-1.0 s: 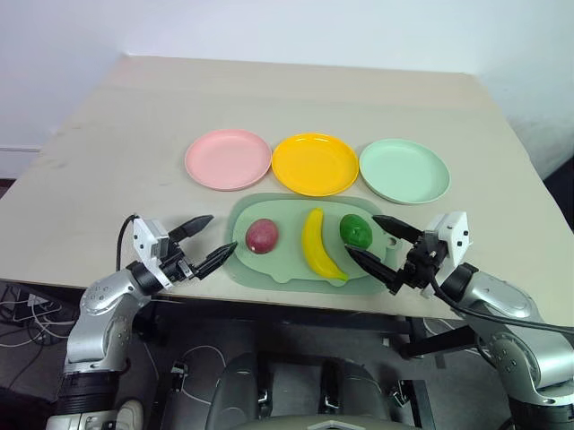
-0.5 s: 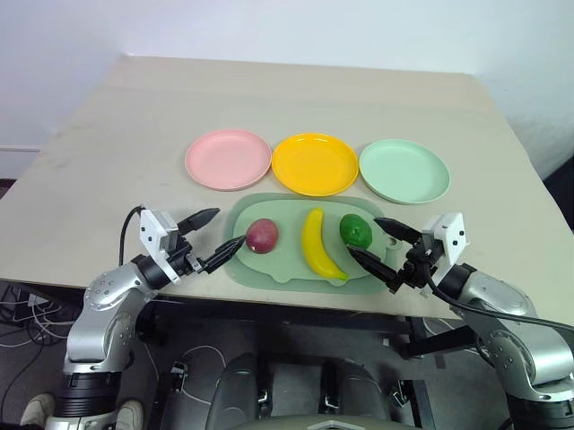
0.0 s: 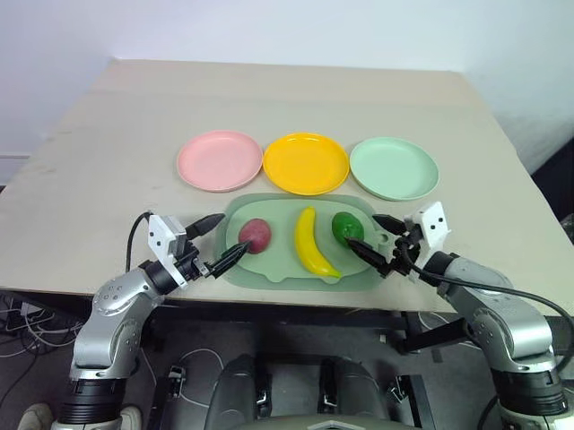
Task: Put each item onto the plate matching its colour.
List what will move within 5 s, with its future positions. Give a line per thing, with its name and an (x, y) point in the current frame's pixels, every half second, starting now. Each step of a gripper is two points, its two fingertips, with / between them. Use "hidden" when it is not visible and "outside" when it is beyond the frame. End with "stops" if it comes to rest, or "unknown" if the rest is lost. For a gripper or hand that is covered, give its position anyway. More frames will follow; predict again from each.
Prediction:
green lime: (348, 229) (343, 228) (356, 201) (383, 161) (381, 170) (365, 174) stops
yellow banana: (310, 245) (307, 245) (305, 244) (302, 244) (299, 244) (299, 244) (299, 243) (298, 242) (295, 240) (292, 207) (283, 157)
purple-red passion fruit: (255, 236) (250, 236) (248, 238) (245, 238) (240, 239) stops
left gripper: (225, 214)/(251, 241) (225, 211)/(252, 237) (217, 218)/(245, 243) (213, 220)/(243, 246) (223, 198)/(259, 225) (228, 186)/(268, 213) (183, 199)/(219, 220) (165, 212)/(198, 232) (166, 221)/(199, 242) (176, 223)/(206, 247) (182, 222)/(211, 248)
right gripper: (372, 215)/(345, 238) (348, 218)/(323, 237) (361, 191)/(336, 208) (381, 147)/(364, 167) (376, 155)/(357, 174) (360, 187)/(329, 198) (323, 213)/(295, 227) (303, 228)/(278, 242) (299, 234)/(282, 249) (299, 207)/(281, 221) (290, 157)/(271, 169)

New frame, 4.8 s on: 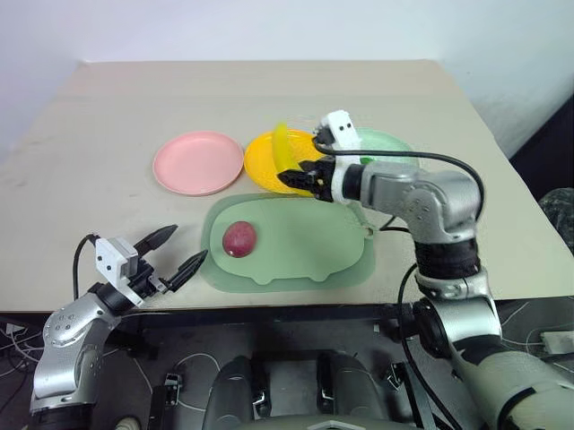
yellow banana: (289, 161) (274, 150) (278, 163) (282, 168) (283, 168) (283, 168) (284, 169) (288, 170) stops
purple-red passion fruit: (239, 239) (239, 239) (237, 240) (239, 239) (241, 237) (239, 234) (234, 232) (201, 193) (191, 174) (200, 175) (209, 176)
left gripper: (178, 225)/(208, 250) (187, 218)/(216, 245) (200, 206)/(231, 234) (216, 200)/(247, 228) (226, 207)/(255, 233) (232, 218)/(259, 242) (227, 220)/(255, 238) (194, 184)/(223, 195) (182, 167)/(213, 179) (189, 170)/(220, 187) (196, 173)/(228, 195)
right gripper: (298, 163)/(277, 176) (279, 148)/(262, 159) (278, 139)/(254, 152) (290, 149)/(262, 165) (321, 170)/(292, 185) (351, 185)/(321, 199) (359, 183)/(329, 197) (340, 206)/(313, 225) (333, 216)/(306, 238) (337, 214)/(310, 235) (341, 211)/(313, 233)

